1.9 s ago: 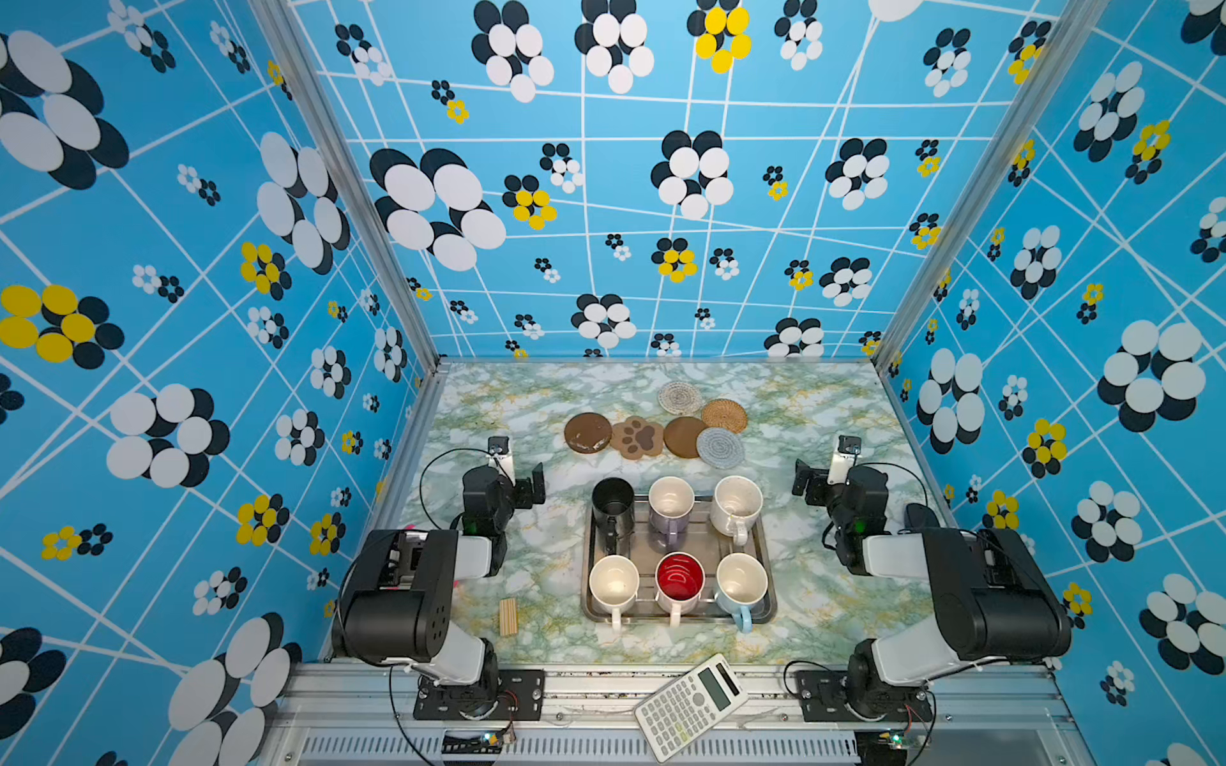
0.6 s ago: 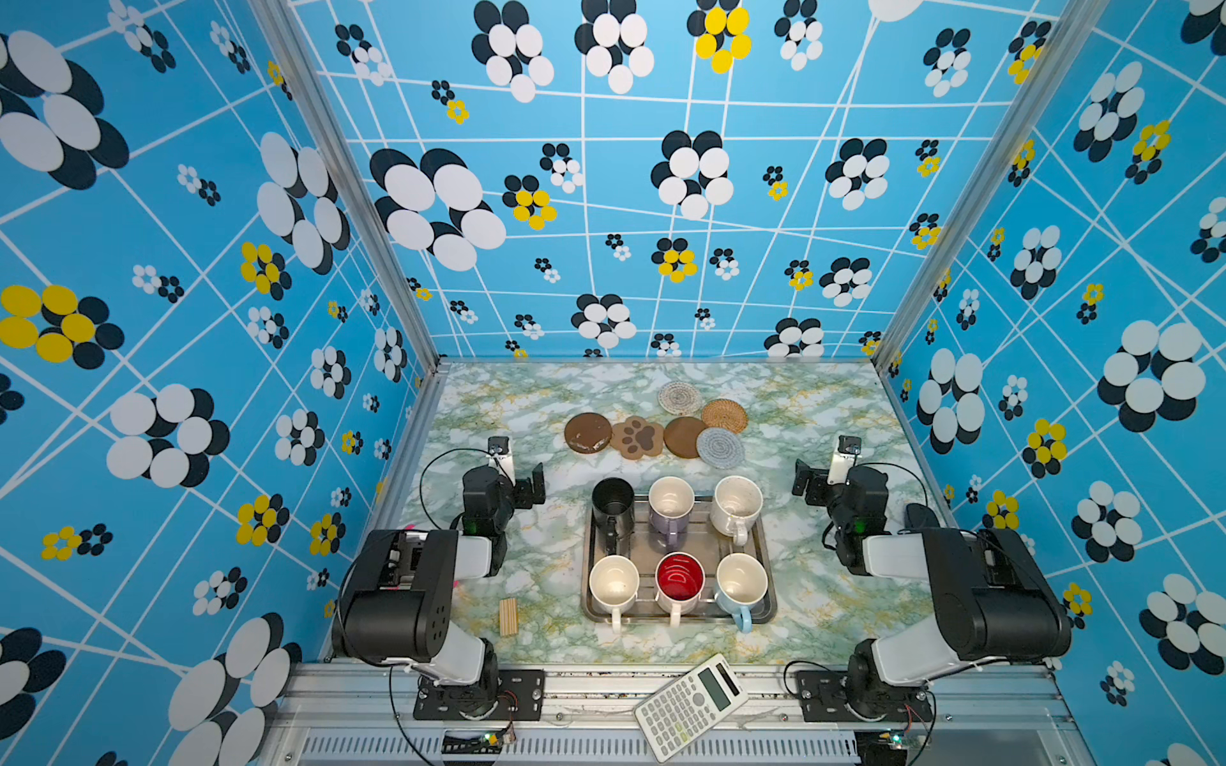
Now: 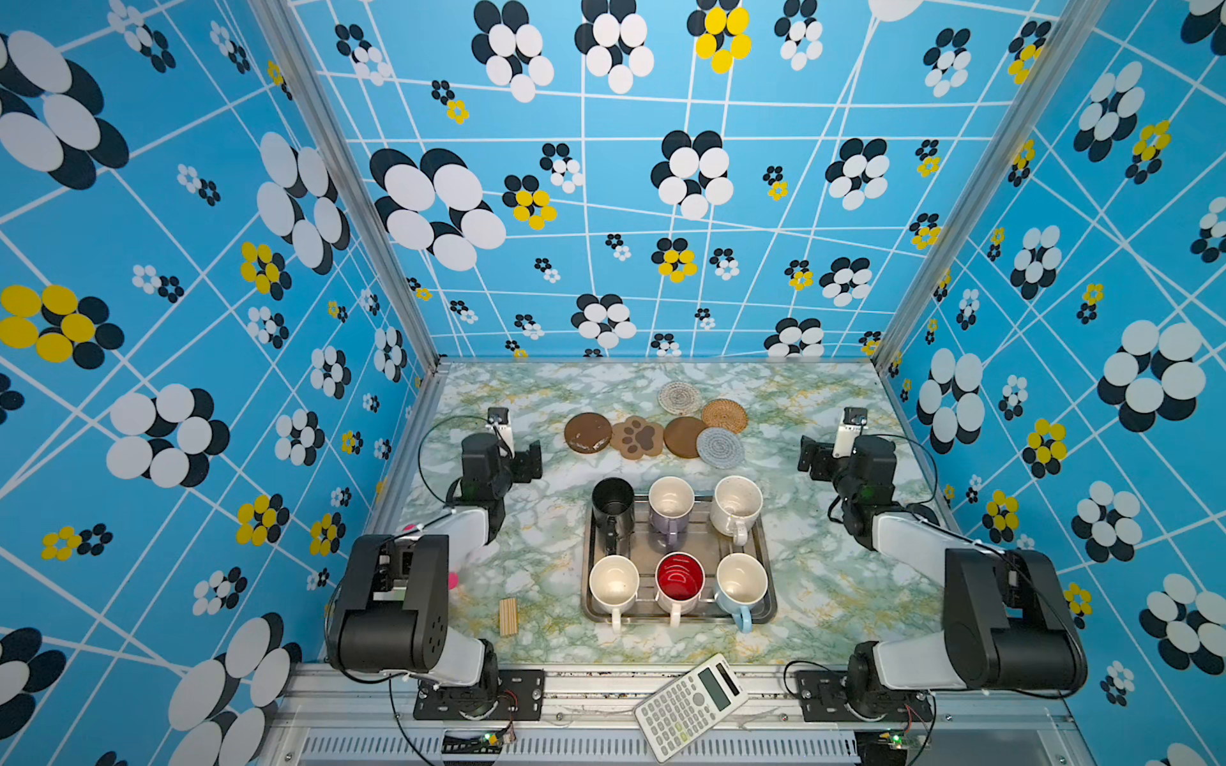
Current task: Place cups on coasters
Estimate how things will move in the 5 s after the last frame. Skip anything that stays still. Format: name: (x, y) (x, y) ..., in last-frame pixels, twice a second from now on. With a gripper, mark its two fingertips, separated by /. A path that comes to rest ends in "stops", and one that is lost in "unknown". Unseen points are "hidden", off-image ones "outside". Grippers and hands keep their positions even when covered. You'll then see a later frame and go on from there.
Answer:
tan wicker coaster: (724, 417) (724, 417) (724, 417) (724, 417) (724, 417) (725, 417) (736, 417) (761, 423) (777, 433) (782, 435) (785, 439)
left gripper: (519, 477)/(519, 477) (534, 429)/(534, 429) (587, 429)/(587, 429) (627, 436)/(627, 436) (648, 431)/(648, 431) (650, 435)/(650, 435) stops
right gripper: (824, 473)/(824, 473) (818, 421)/(818, 421) (787, 402)/(787, 402) (758, 397)/(758, 397) (738, 408)/(738, 408) (740, 413)/(740, 413) (750, 417)/(750, 417) (774, 423)/(774, 423) (790, 433)/(790, 433) stops

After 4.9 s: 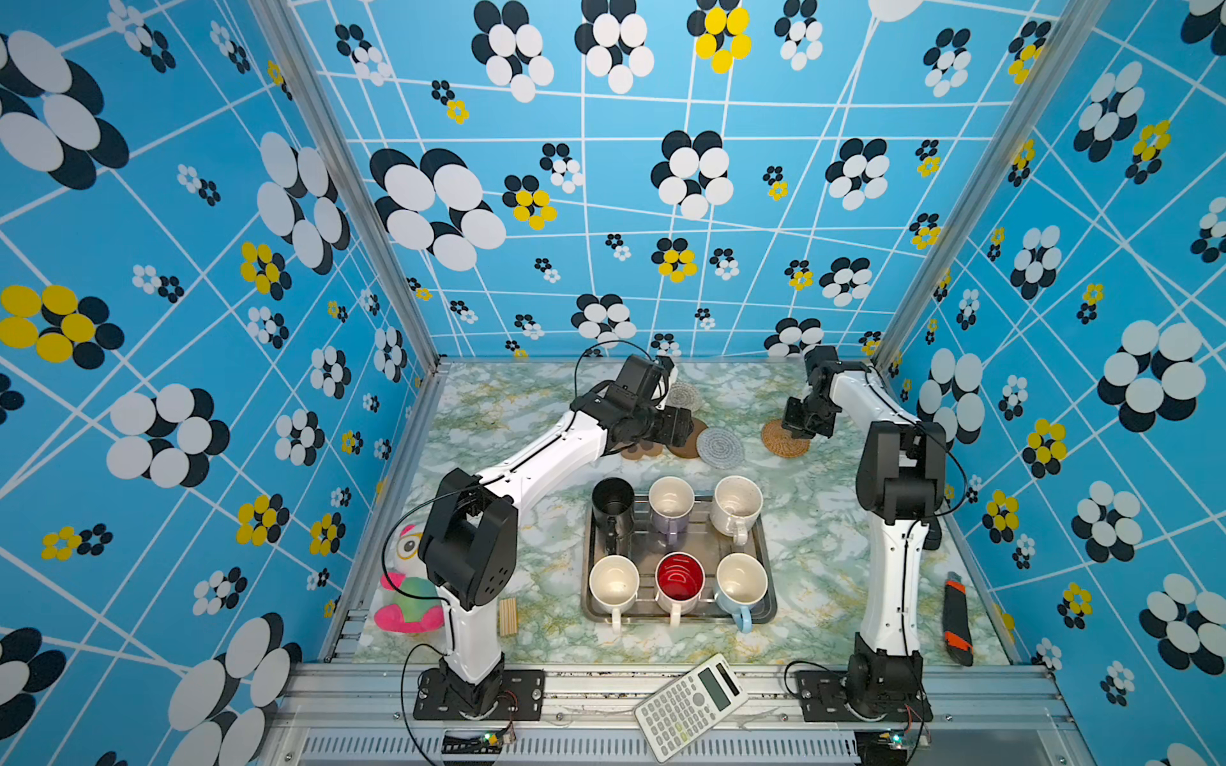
dark brown glossy coaster: hidden hidden hidden hidden (588, 433) (588, 433) (586, 433) (580, 433) (571, 433) (561, 433) (557, 433)
paw-shaped coaster: (636, 437) (636, 437) (636, 437) (636, 437) (636, 437) (636, 437) (636, 437) (629, 434) (622, 433) (613, 433) (608, 433)
left gripper: (655, 439)/(655, 439) (655, 439)/(655, 439) (652, 437)/(652, 437) (630, 434)/(630, 434) (613, 433)/(613, 433) (608, 433)/(608, 433) (606, 433)/(606, 433) (599, 433)/(599, 433) (590, 433)/(590, 433) (582, 432)/(582, 432) (579, 423)/(579, 423)
right gripper: (799, 439)/(799, 439) (800, 427)/(800, 427) (793, 413)/(793, 413) (769, 424)/(769, 424) (755, 438)/(755, 438) stops

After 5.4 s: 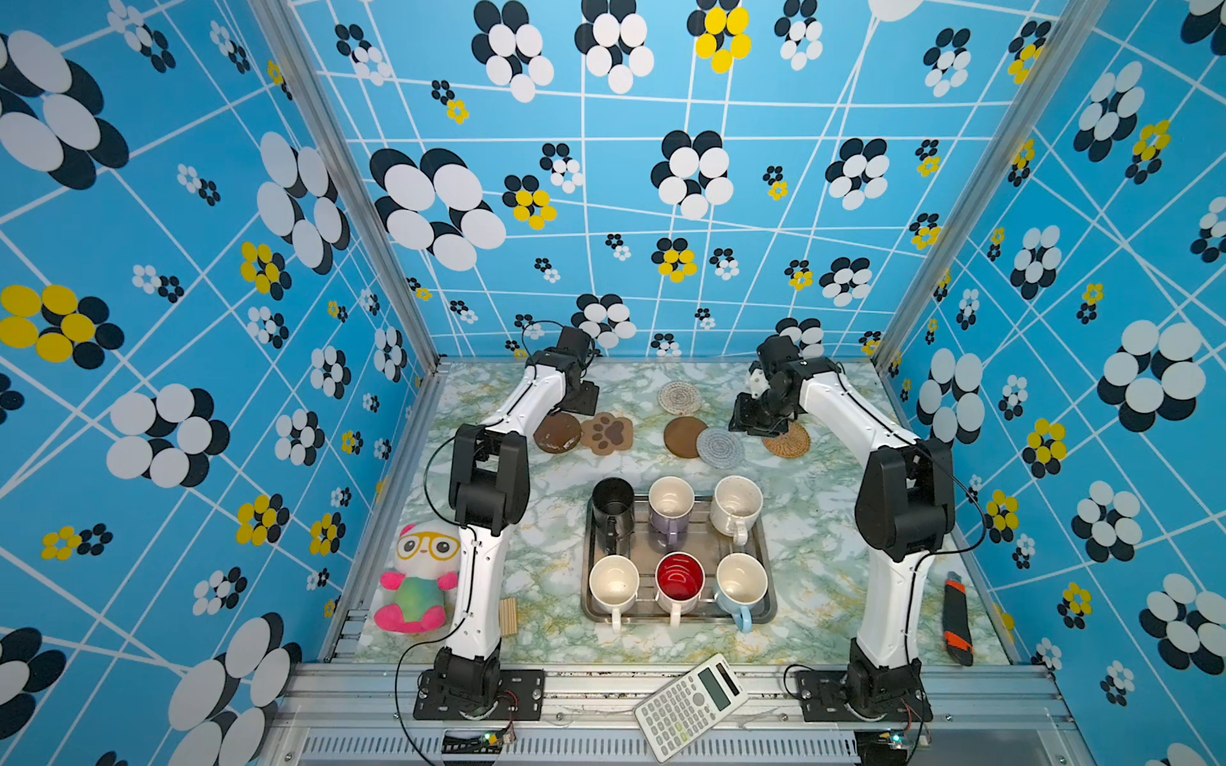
left gripper: (579, 414)/(579, 414) (599, 410)/(599, 410) (614, 417)/(614, 417) (619, 425)/(619, 425) stops
right gripper: (755, 435)/(755, 435) (755, 429)/(755, 429) (746, 426)/(746, 426) (726, 435)/(726, 435) (718, 447)/(718, 447) (718, 454)/(718, 454) (719, 455)/(719, 455) (723, 451)/(723, 451) (729, 446)/(729, 446) (736, 440)/(736, 440) (735, 428)/(735, 428)

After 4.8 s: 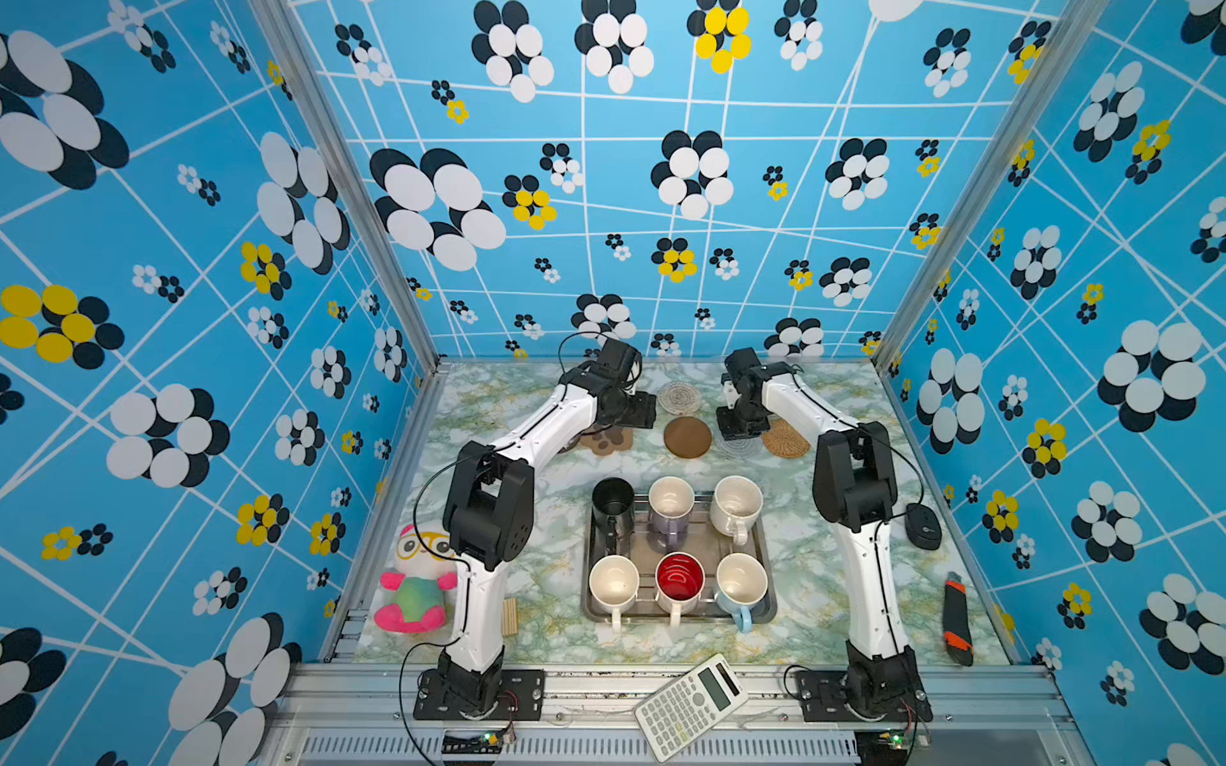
round brown wooden coaster: (686, 437) (686, 437) (686, 437) (684, 437) (680, 437) (665, 437) (654, 437) stops
right gripper: (739, 437)/(739, 437) (727, 428)/(727, 428) (718, 437)/(718, 437) (715, 437)/(715, 437) (709, 437)/(709, 437) (694, 438)/(694, 438) (683, 435)/(683, 435) (677, 431)/(677, 431) (698, 411)/(698, 411) (713, 401)/(713, 401) (713, 385)/(713, 385)

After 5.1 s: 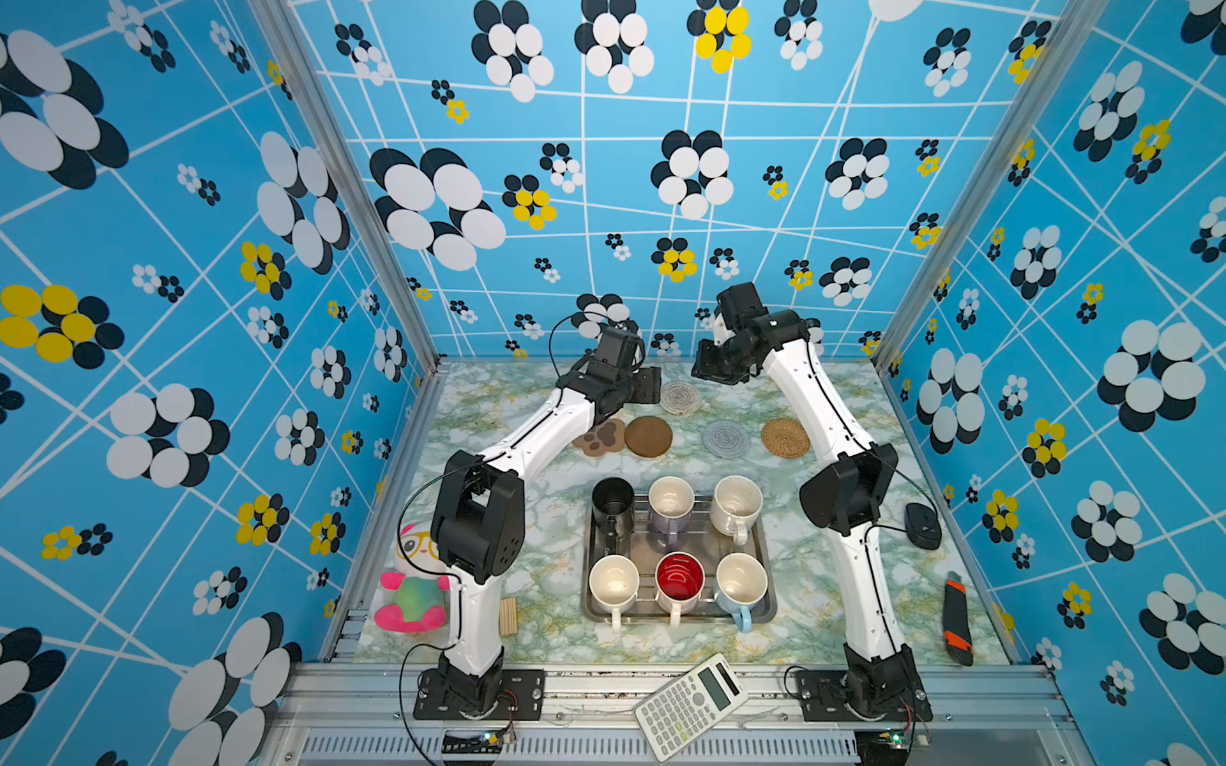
left gripper: (625, 406)/(625, 406) (625, 406)/(625, 406) (610, 410)/(610, 410) (600, 412)/(600, 412) stops
right gripper: (713, 383)/(713, 383) (715, 385)/(715, 385) (714, 389)/(714, 389) (726, 393)/(726, 393) (724, 411)/(724, 411) (730, 429)/(730, 429) (738, 432)/(738, 432) (747, 429)/(747, 429) (744, 414)/(744, 414) (712, 387)/(712, 387) (687, 390)/(687, 390)

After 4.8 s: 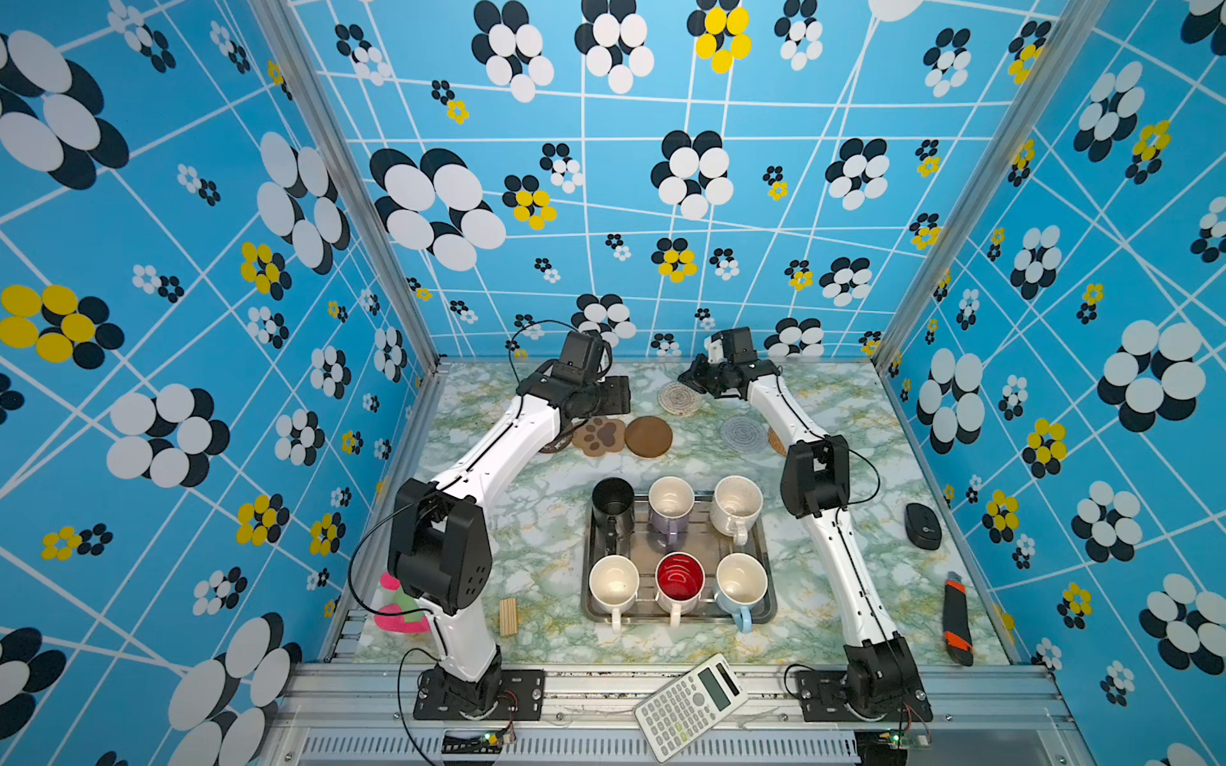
pale multicolour woven coaster: (680, 398) (682, 400) (688, 406) (692, 417) (695, 427) (697, 433) stops
right gripper: (686, 387)/(686, 387) (689, 395)/(689, 395) (696, 402)/(696, 402) (700, 412)/(700, 412) (704, 421)/(704, 421) (705, 427)/(705, 427) (705, 429)/(705, 429) (723, 395)/(723, 395) (759, 434)/(759, 434) (774, 507)/(774, 507) (760, 536)/(760, 536)

